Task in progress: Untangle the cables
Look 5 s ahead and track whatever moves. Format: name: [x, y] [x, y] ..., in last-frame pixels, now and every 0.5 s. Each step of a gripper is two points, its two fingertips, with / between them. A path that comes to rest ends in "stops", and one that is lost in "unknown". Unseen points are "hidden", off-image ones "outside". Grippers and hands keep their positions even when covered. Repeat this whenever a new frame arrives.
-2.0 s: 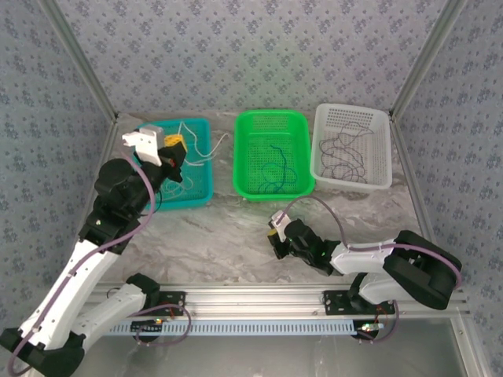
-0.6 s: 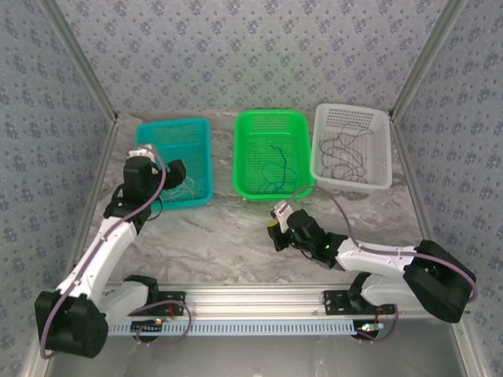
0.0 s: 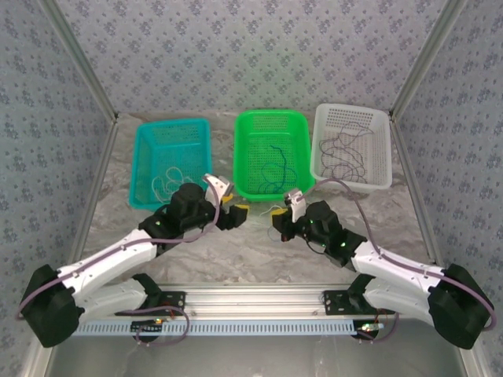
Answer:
white cable: [274, 215] [274, 215] [273, 213] [270, 210] [268, 208] [266, 206] [266, 205] [266, 204] [259, 203] [253, 203] [247, 202]
thin blue cable: [277, 230] [277, 230] [274, 227] [268, 225] [266, 227] [265, 225] [264, 225] [264, 225] [270, 226] [276, 226] [282, 227]
robot's left gripper: [232, 196]/[247, 207] [255, 212]/[266, 223] [262, 212]/[263, 212] [259, 203]/[259, 203] [257, 201]/[257, 201] [254, 199]/[254, 199] [255, 200]/[255, 200] [255, 200]/[255, 200] [245, 197]/[245, 197] [239, 193]/[239, 193] [237, 195]/[237, 195]
robot's right gripper: [271, 214]/[271, 214] [272, 214]/[273, 214] [276, 216]/[277, 215] [291, 222]/[299, 220] [286, 225]/[301, 222] [276, 230]/[289, 224] [272, 229]/[287, 223] [273, 218]/[274, 217] [285, 222]/[285, 222] [294, 233]/[294, 233] [289, 235]/[299, 232]

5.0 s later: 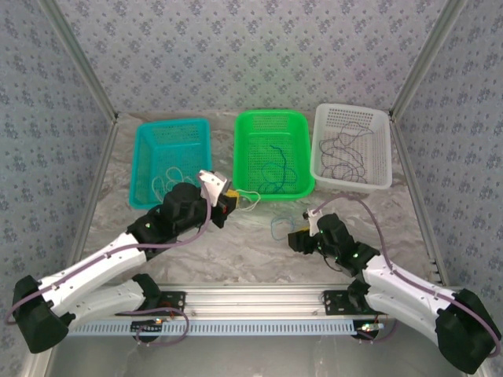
white cable: [247, 202] [241, 188] [187, 166] [173, 184] stops
robot's left gripper: [237, 195]/[237, 195] [221, 177]/[222, 177] [158, 153]/[159, 153] [154, 175]/[167, 170] [160, 183]/[182, 176] [163, 182]/[191, 178] [168, 181]/[196, 180] [198, 190]/[224, 197] [237, 211]/[257, 223] [244, 205]/[263, 217] [249, 208]/[265, 222]
robot's right gripper: [289, 235]/[299, 231] [288, 234]/[300, 229] [289, 236]/[302, 232] [287, 236]/[301, 233] [285, 232]/[299, 231] [289, 229]/[296, 229] [295, 228]/[296, 228] [294, 220]/[295, 220] [292, 215]/[293, 215] [291, 214]/[292, 213] [288, 215]/[288, 215]

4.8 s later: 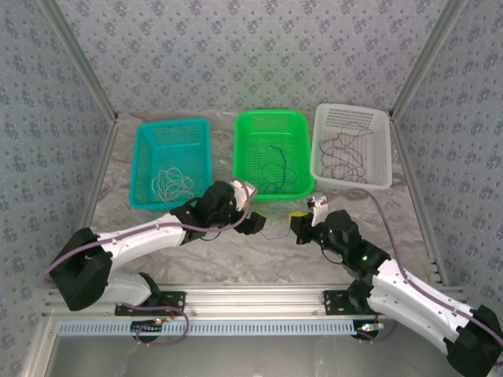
thin blue cable: [277, 224] [276, 224] [276, 224] [275, 225] [274, 225] [264, 224] [255, 224] [261, 224] [260, 222] [259, 220] [259, 214]
robot's left gripper: [247, 205]/[264, 218] [255, 214]/[267, 227] [260, 216]/[264, 221] [260, 216]/[266, 224] [261, 218]/[261, 218] [251, 203]/[251, 203] [250, 200]/[250, 200] [254, 197]/[254, 197] [256, 200]/[256, 200] [256, 194]/[256, 194] [262, 195]/[262, 195]
robot's right gripper: [289, 216]/[290, 216] [287, 216]/[287, 216] [288, 215]/[289, 214] [289, 214]/[289, 214] [290, 213]/[291, 213] [304, 218]/[305, 218] [302, 218]/[319, 220] [277, 230]/[299, 217] [269, 221]/[288, 208] [266, 229]/[281, 211] [253, 232]/[265, 211]

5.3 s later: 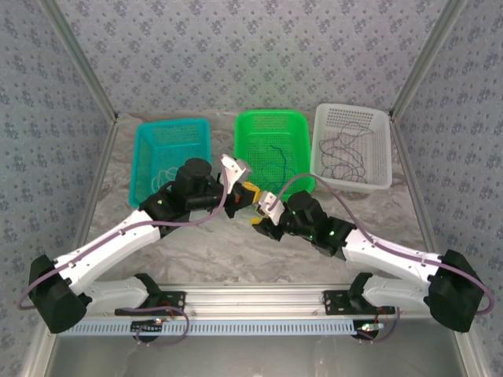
thin blue cable: [259, 210] [261, 195] [262, 188] [262, 188] [262, 188] [261, 186] [260, 174] [260, 157] [265, 162] [264, 173] [264, 173]
robot's left gripper: [259, 192]/[259, 192] [255, 175]/[255, 175] [251, 170]/[251, 170] [250, 169]/[250, 169] [250, 169]/[250, 169] [248, 167]/[248, 167] [252, 149]/[252, 149] [252, 118]/[252, 118] [256, 125]/[265, 130] [242, 152]/[265, 163] [189, 155]/[218, 162]
robot's right gripper: [251, 220]/[255, 213] [252, 227]/[254, 224] [257, 230]/[258, 229] [256, 228]/[257, 227] [254, 231]/[255, 231] [256, 231]/[261, 226] [276, 223]/[295, 210] [293, 223]/[316, 215] [295, 226]/[318, 218] [302, 222]/[328, 216] [314, 192]/[343, 188]

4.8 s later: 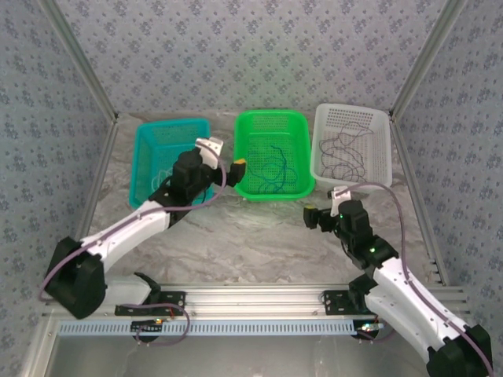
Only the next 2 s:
robot's left gripper: [215, 150]/[242, 160] [158, 161]/[189, 163] [144, 174]/[173, 174] [148, 174]/[175, 175] [149, 173]/[175, 174]
robot's right gripper: [308, 207]/[336, 203] [327, 179]/[357, 176] [339, 173]/[365, 173] [335, 171]/[362, 170] [335, 166]/[362, 165]

